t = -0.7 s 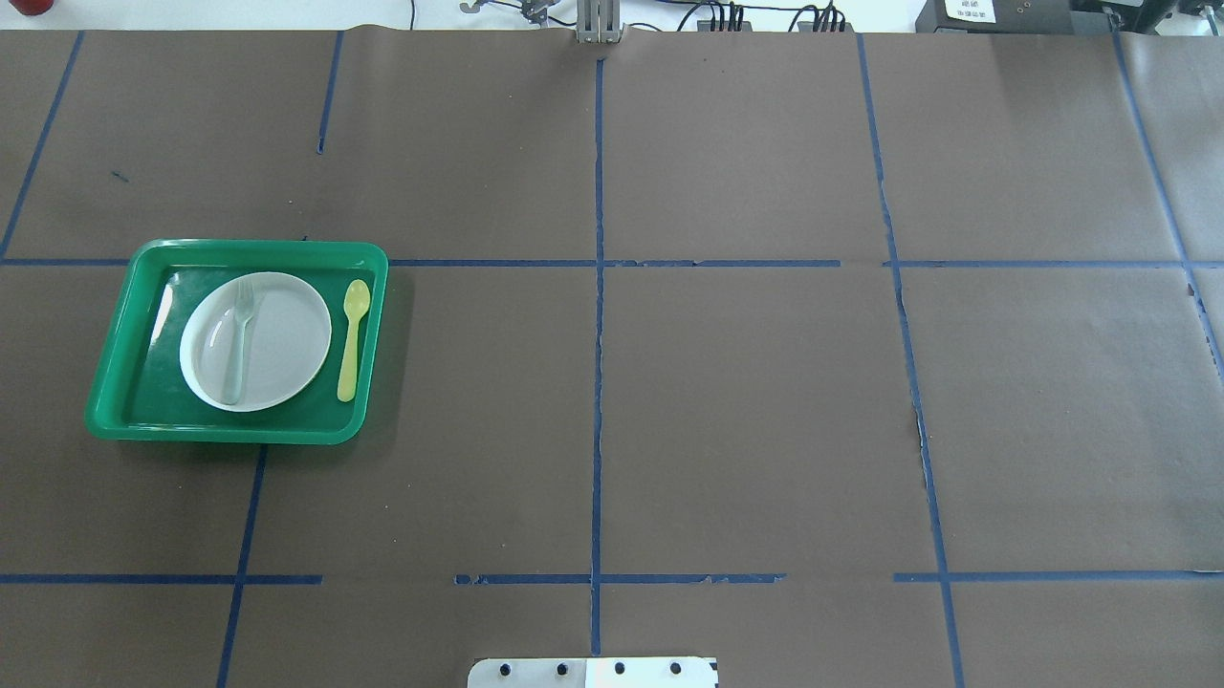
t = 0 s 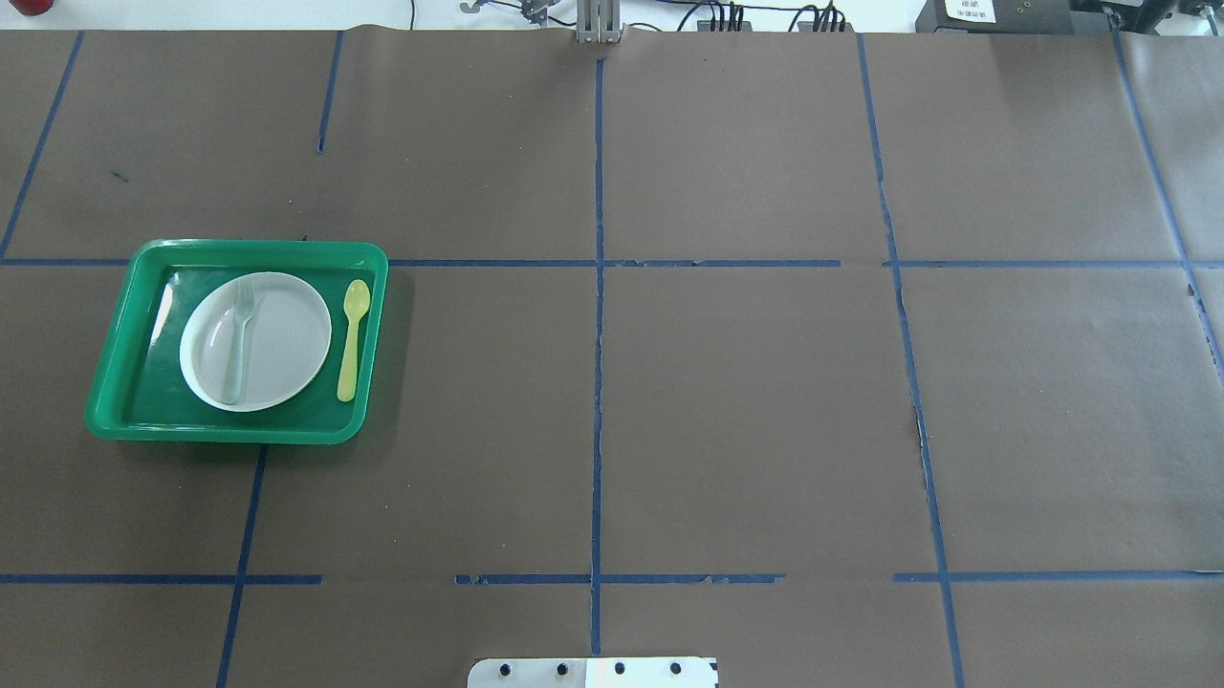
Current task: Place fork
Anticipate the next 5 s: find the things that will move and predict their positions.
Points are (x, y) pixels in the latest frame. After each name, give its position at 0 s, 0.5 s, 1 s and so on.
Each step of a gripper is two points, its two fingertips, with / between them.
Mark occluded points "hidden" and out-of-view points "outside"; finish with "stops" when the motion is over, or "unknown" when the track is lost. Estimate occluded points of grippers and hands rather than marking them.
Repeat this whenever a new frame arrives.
pale green plastic fork: (239, 342) (239, 342) (239, 342) (239, 342) (239, 342) (239, 342) (239, 342) (239, 342) (239, 342) (228, 327) (198, 318)
robot's left gripper: outside outside outside (97, 272)/(159, 278) (181, 300)/(237, 303) (202, 323)/(251, 326) (213, 337)/(258, 340) (220, 344)/(260, 346) (232, 347)/(252, 348) (238, 335)/(249, 335) (183, 322)/(194, 323)

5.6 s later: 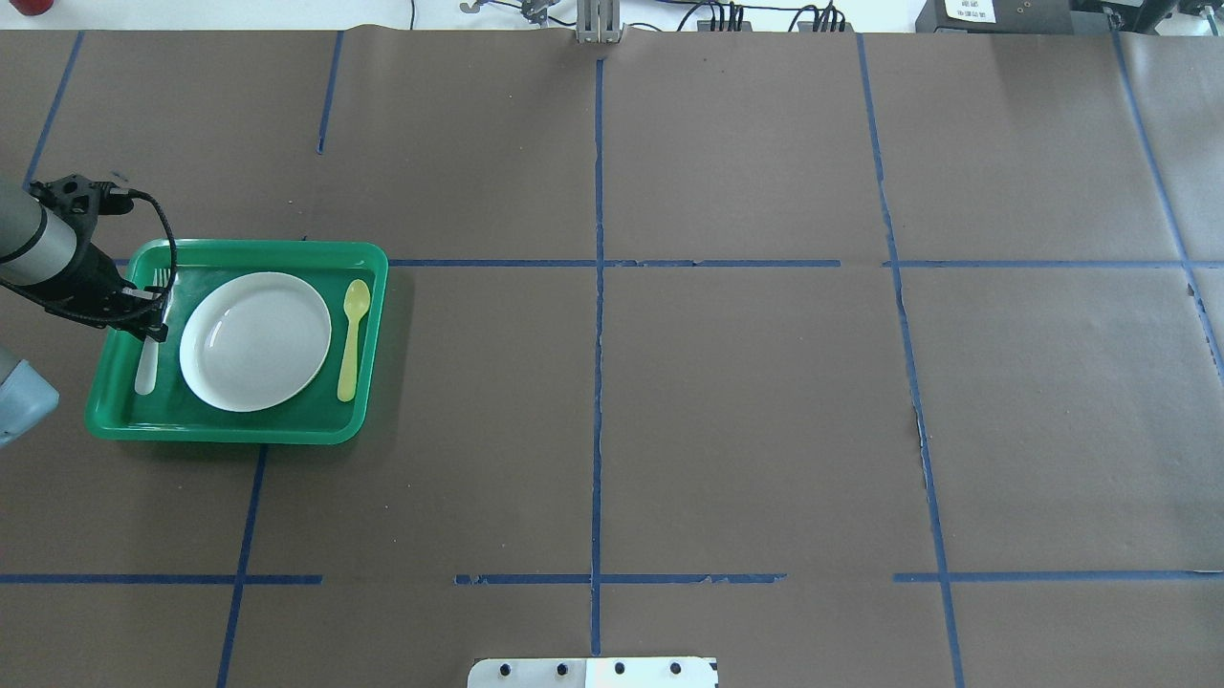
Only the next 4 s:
robot's left gripper: (153, 336)/(164, 336) (146, 338)/(157, 339) (147, 335)/(166, 336) (104, 289)/(128, 290) outside outside outside outside outside

